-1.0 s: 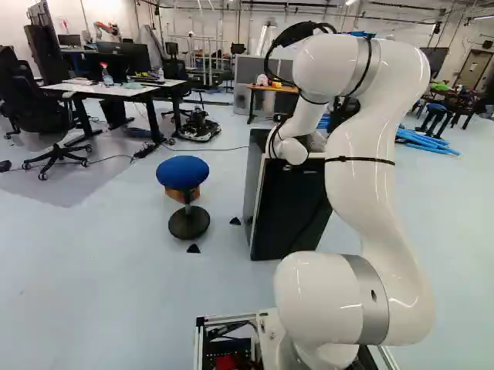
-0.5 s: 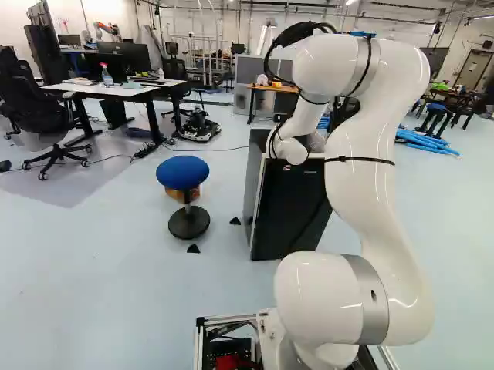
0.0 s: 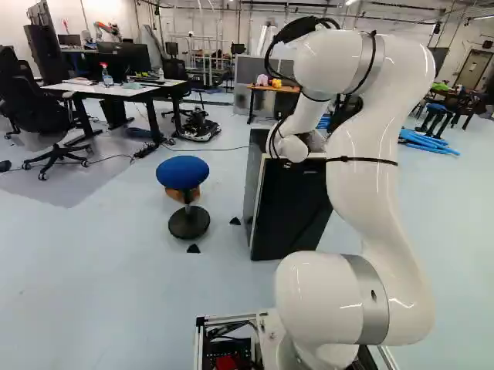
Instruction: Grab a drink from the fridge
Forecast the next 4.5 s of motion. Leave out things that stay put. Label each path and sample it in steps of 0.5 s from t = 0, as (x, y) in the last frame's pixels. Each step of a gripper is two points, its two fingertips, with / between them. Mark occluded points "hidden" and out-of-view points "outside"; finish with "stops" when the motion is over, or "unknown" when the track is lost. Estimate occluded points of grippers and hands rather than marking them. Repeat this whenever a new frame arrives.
red drink can: hidden hidden hidden hidden hidden hidden (274, 146) (272, 156) (272, 161) (272, 163)
robot's right gripper: (277, 131)/(286, 132) (278, 126)/(287, 127) (277, 126)/(287, 127) (275, 127)/(285, 128) (271, 130)/(282, 131) (267, 139)/(278, 139) (264, 150)/(276, 151) (263, 160)/(275, 160) (262, 166)/(275, 166) (262, 166)/(275, 166)

